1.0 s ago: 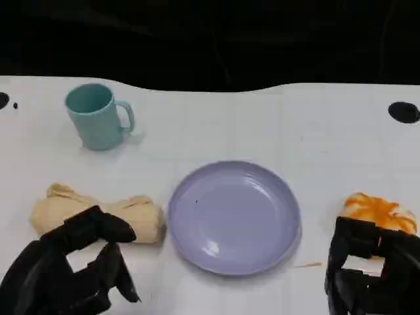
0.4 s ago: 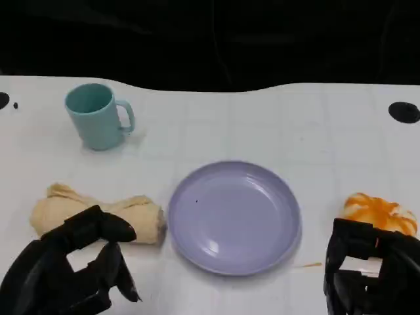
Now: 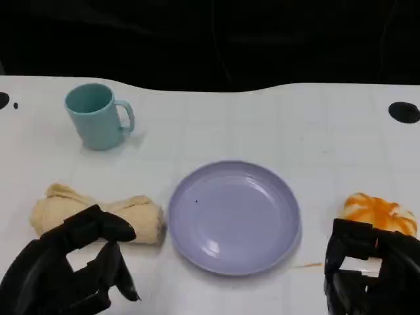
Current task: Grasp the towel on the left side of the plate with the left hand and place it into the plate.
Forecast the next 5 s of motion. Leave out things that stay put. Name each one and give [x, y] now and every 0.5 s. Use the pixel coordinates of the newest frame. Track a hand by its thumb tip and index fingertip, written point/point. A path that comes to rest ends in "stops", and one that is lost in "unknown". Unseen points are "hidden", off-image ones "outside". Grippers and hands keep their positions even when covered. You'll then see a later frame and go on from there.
rolled beige towel: [97, 217] [97, 217] [97, 217] [94, 218] [91, 219] [93, 210] [117, 189] [185, 194] [214, 214] [222, 209] [229, 206]
left black robot hand: [136, 299]/[133, 237] [125, 239]/[127, 194] [120, 232]/[123, 150] [112, 235]/[123, 171] [104, 238]/[124, 193] [106, 232]/[124, 194] [133, 217]/[140, 172] [193, 222]/[211, 176] [211, 237]/[239, 194] [201, 238]/[231, 171] [188, 244]/[217, 161]
right black robot hand: [339, 278]/[327, 288] [331, 279]/[320, 288] [331, 279]/[320, 289] [333, 280]/[321, 290] [334, 281]/[322, 292] [334, 282]/[323, 292] [333, 282]/[322, 292] [330, 284]/[319, 294] stops

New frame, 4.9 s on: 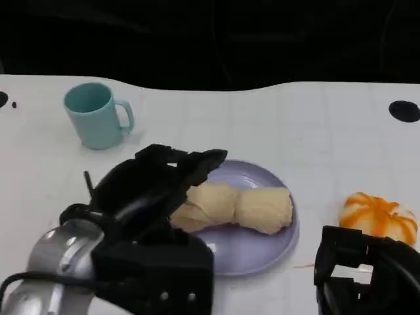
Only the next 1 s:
left black robot hand: [193, 240]/[225, 154] [169, 263]/[185, 190] [145, 287]/[146, 226]

